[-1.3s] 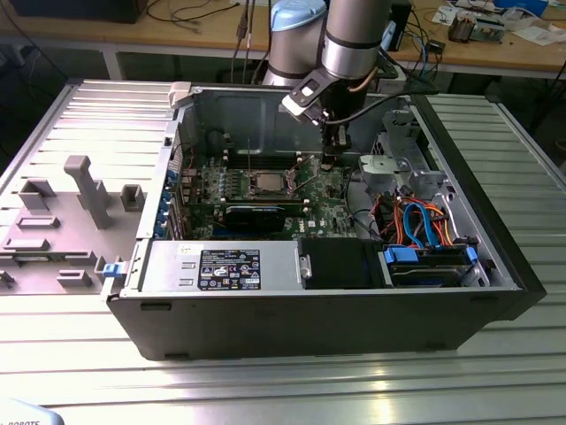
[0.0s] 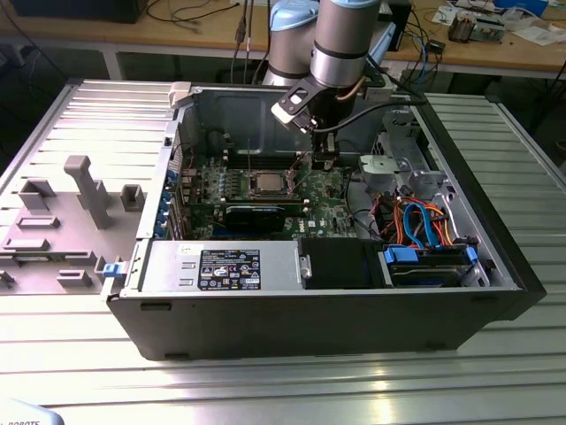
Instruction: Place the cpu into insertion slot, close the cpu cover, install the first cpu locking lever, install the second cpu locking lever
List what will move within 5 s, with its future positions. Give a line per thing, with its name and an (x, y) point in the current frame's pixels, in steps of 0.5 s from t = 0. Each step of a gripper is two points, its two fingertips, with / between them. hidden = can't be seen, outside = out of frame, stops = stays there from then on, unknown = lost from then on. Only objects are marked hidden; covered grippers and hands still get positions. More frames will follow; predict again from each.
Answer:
gripper: (316, 168)/(316, 168) (316, 168)/(316, 168) (315, 168)/(315, 168) (315, 168)/(315, 168) (314, 168)/(314, 168) (313, 168)/(313, 168) (313, 168)/(313, 168) (311, 168)/(311, 168) (310, 168)/(310, 168) (308, 168)/(308, 168) (305, 168)/(305, 167)

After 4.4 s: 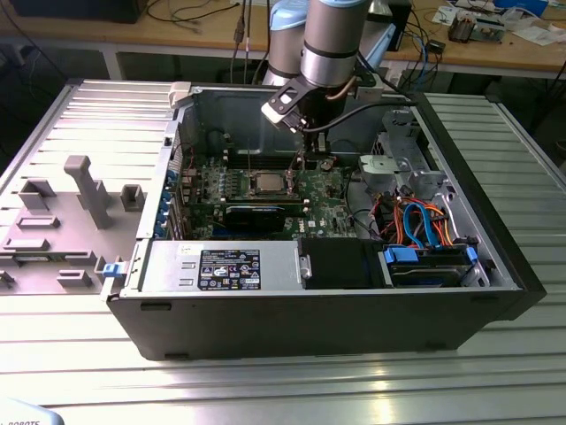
metal CPU socket cover: (294, 168) (293, 168) (291, 167) (289, 168) (287, 168) (284, 168) (282, 168) (279, 171) (277, 173) (274, 176) (272, 179)
gripper: (309, 168)/(309, 168) (305, 168)/(305, 167) (301, 168)/(301, 167) (297, 168)/(297, 167) (295, 168)/(295, 168) (292, 169)/(292, 169) (285, 171)/(285, 171) (280, 174)/(280, 174) (269, 177)/(269, 177) (259, 179)/(259, 179) (257, 181)/(257, 181)

